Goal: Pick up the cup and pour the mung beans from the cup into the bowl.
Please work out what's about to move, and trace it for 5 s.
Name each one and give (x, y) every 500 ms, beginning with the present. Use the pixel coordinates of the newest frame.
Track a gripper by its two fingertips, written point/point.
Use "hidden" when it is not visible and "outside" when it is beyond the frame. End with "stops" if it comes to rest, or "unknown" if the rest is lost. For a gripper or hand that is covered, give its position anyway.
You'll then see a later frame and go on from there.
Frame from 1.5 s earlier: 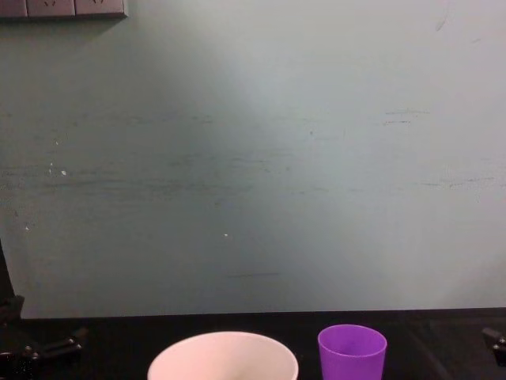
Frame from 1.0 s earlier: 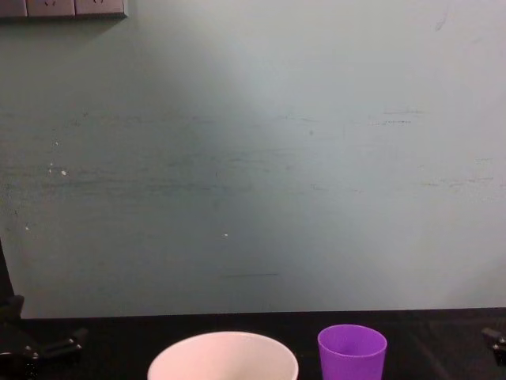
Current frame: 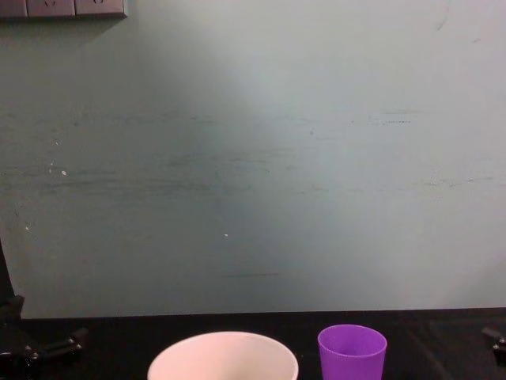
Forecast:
purple plastic cup: (352, 372) (352, 372) (352, 372) (352, 372) (352, 372) (352, 372) (352, 372) (352, 371) (354, 367) (364, 334) (370, 298)
robot's right gripper: (486, 336)/outside outside/(498, 337) (446, 378)/(500, 335) outside/(449, 351) outside/(399, 352) outside/(373, 350) (312, 376)/(363, 346) (308, 374)/(355, 348) (314, 370)/(352, 351) (328, 332)/(366, 316) (335, 282)/(372, 269)

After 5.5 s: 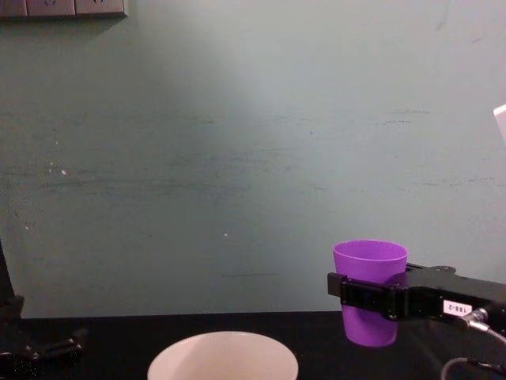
purple plastic cup: (370, 292) (370, 293) (370, 293) (370, 293) (370, 293) (370, 293) (370, 293) (370, 293) (370, 293) (361, 291) (339, 285)
robot's right gripper: (333, 281)/(371, 268) (333, 281)/(371, 269) (333, 281)/(371, 268) (333, 281)/(371, 268) (333, 281)/(371, 268) (333, 281)/(371, 268) (333, 281)/(371, 268) (333, 281)/(371, 268) (333, 281)/(371, 268) (333, 281)/(371, 268) (304, 283)/(341, 255)

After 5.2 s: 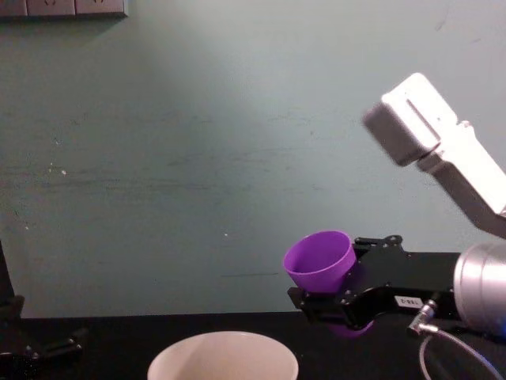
purple plastic cup: (330, 283) (308, 283) (283, 289) (267, 299) (260, 300) (258, 298) stops
robot's right gripper: (295, 293)/(328, 255) (282, 306)/(306, 255) (259, 321)/(273, 263) (253, 333)/(257, 272) (246, 336)/(242, 274) (243, 338)/(234, 277) (245, 337)/(232, 277) (246, 334)/(231, 275) (247, 338)/(231, 279) (249, 336)/(232, 277) (251, 334)/(232, 276)

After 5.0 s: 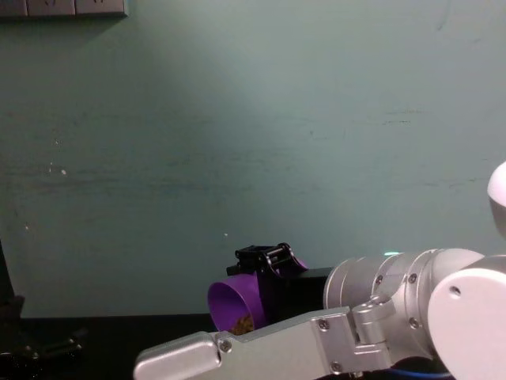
purple plastic cup: (256, 296) (254, 297) (254, 297) (253, 300) (252, 304) (251, 307) (253, 298) (258, 276) (262, 254) (278, 248) (311, 266)
mung beans: (244, 325) (243, 328) (242, 329) (241, 333) (236, 343) (232, 352) hidden hidden hidden hidden hidden
robot's right gripper: (251, 334)/(232, 276) (249, 335)/(230, 277) (249, 335)/(230, 276) (249, 335)/(229, 277) (251, 338)/(227, 282) (253, 339)/(225, 286) (252, 337)/(220, 287) (252, 338)/(220, 287) (239, 324)/(217, 266) (242, 240)/(259, 181) (271, 205)/(307, 173)

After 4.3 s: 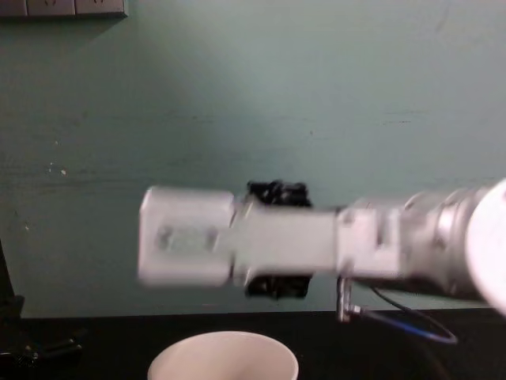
purple plastic cup: (265, 241) (298, 258) (331, 276) (350, 305) (359, 340) (356, 352) (360, 364) (369, 366) stops
robot's right gripper: (237, 273)/(236, 210) (260, 210)/(291, 165) (297, 243)/(334, 227) (323, 307)/(358, 292) (326, 334)/(359, 317) (325, 347)/(358, 328) (328, 364)/(362, 342) (329, 350)/(374, 323) (348, 280)/(397, 258) (426, 242)/(487, 227) (438, 293)/(498, 275)

